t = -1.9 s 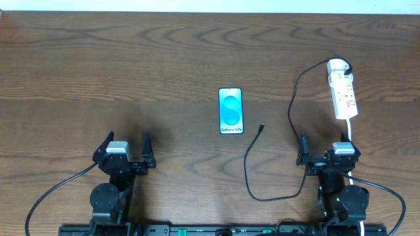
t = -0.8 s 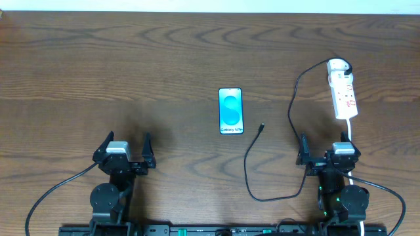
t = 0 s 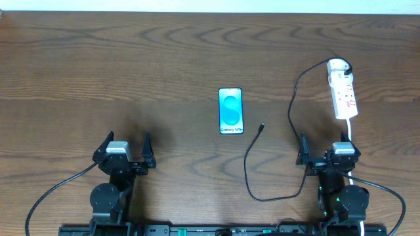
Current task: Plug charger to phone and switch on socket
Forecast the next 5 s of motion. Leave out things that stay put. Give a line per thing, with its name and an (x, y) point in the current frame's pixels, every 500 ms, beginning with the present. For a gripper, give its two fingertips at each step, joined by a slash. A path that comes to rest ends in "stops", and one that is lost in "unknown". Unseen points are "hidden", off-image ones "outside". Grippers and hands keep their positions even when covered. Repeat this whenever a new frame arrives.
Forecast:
robot's left gripper: (113, 132)/(147, 135) (138, 131)/(167, 142) (121, 122)/(154, 133) (118, 107)/(152, 108) (153, 99)/(181, 98) (173, 101)/(206, 102) (193, 87)/(226, 88) (205, 80)/(238, 80) (217, 103)/(247, 104) (222, 106)/(250, 106) (222, 106)/(250, 106)

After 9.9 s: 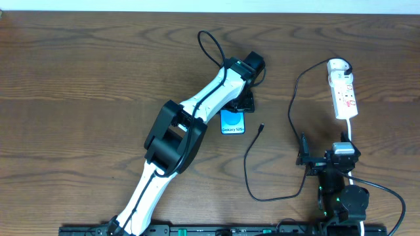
blue-screen smartphone: (232, 111) (230, 112) (227, 113) (229, 117) (233, 113) (231, 95) (228, 81) (221, 80) stops
robot's left gripper: (224, 114)/(247, 114) (223, 114)/(245, 114) (219, 117)/(241, 116) (218, 122)/(240, 120) (234, 125)/(255, 118) (238, 102)/(249, 84) (222, 89)/(228, 67) (217, 90)/(222, 66) (217, 87)/(222, 62) stops

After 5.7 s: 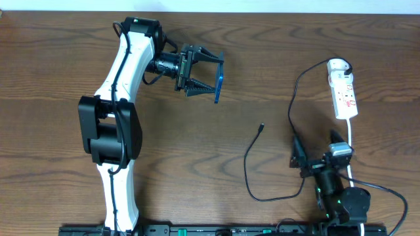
robot's right gripper: (292, 137)/(326, 129) (280, 147)/(305, 130) (281, 141)/(302, 128) (286, 132)/(306, 128) (270, 106)/(285, 105) (218, 104)/(249, 101) (203, 89)/(238, 88) (205, 80)/(227, 81) (211, 76)/(226, 77) (211, 77)/(222, 78) (213, 77)/(220, 77)

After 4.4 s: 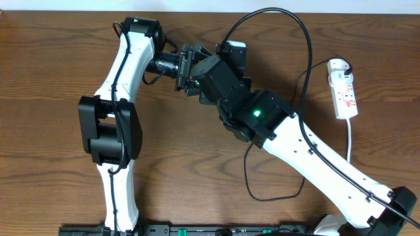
blue-screen smartphone: hidden hidden hidden hidden hidden (228, 71) (226, 71) (220, 71) (218, 71) stops
robot's left gripper: (217, 87)/(222, 62) (217, 87)/(222, 62) (216, 87)/(221, 62) (215, 87)/(221, 61) (216, 86)/(221, 59) (217, 84)/(221, 60) (217, 84)/(221, 61) (217, 83)/(220, 61) (217, 80)/(220, 64) (218, 75)/(219, 67) (218, 70)/(219, 68)
robot's right gripper: (212, 75)/(224, 77) (212, 77)/(221, 78) (216, 76)/(219, 77) (219, 76)/(219, 76) (240, 68)/(240, 68) (238, 70)/(238, 70) (236, 73)/(236, 73) (225, 73)/(225, 73) (224, 72)/(224, 72) (222, 70)/(222, 70) (222, 69)/(222, 70)

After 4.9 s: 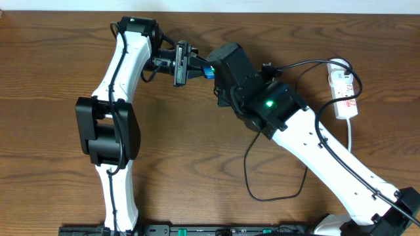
blue-screen smartphone: (215, 69) (217, 69) (214, 72) (207, 77) (204, 80) stops
robot's left gripper: (218, 70)/(219, 68) (219, 70)/(220, 69) (217, 71)/(217, 70) (204, 78)/(205, 78) stops
robot's right gripper: (222, 70)/(222, 70) (222, 54)/(223, 77) (272, 41)/(289, 74) (276, 95)/(308, 112) (260, 124)/(275, 132) (254, 131)/(266, 138) (255, 130)/(261, 135) (258, 131)/(262, 133) (257, 131)/(261, 134) stops

